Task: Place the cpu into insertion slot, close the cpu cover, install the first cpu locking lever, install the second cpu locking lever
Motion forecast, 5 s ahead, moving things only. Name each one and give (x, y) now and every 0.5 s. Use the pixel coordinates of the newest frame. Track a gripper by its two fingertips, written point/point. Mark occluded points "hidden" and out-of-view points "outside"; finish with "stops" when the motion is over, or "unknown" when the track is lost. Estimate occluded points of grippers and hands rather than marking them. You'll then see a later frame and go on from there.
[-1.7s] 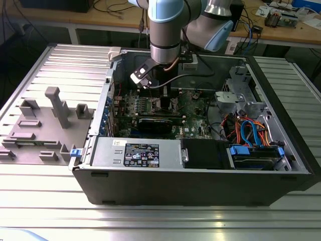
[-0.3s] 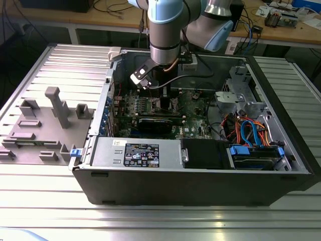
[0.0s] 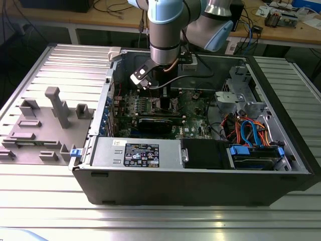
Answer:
gripper: (164, 112)/(164, 101) (164, 112)/(164, 101) (164, 111)/(164, 100) (164, 109)/(164, 99) (164, 104)/(164, 101) (164, 102)/(164, 101) stops

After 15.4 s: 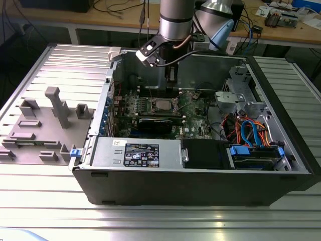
gripper: (169, 92)/(169, 92) (169, 91)/(169, 91) (169, 90)/(169, 90) (170, 90)/(170, 90) (173, 91)/(173, 90) (174, 90)/(174, 90) (174, 89)/(174, 89) stops

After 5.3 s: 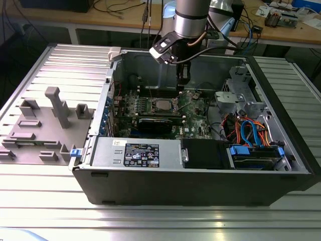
gripper: (179, 89)/(179, 89) (183, 91)/(183, 91) (183, 91)/(183, 91) (183, 91)/(183, 91) (184, 91)/(184, 91) (184, 91)/(184, 91) (189, 92)/(189, 91) (196, 93)/(196, 92) (198, 94)/(198, 94) (198, 97)/(198, 97) (195, 98)/(195, 97)

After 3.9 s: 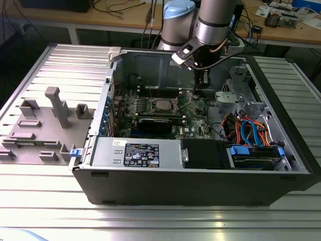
gripper: (197, 94)/(197, 93) (198, 96)/(198, 96) (196, 98)/(196, 98) (195, 97)/(195, 97) (194, 97)/(194, 97) (194, 97)/(194, 97) stops

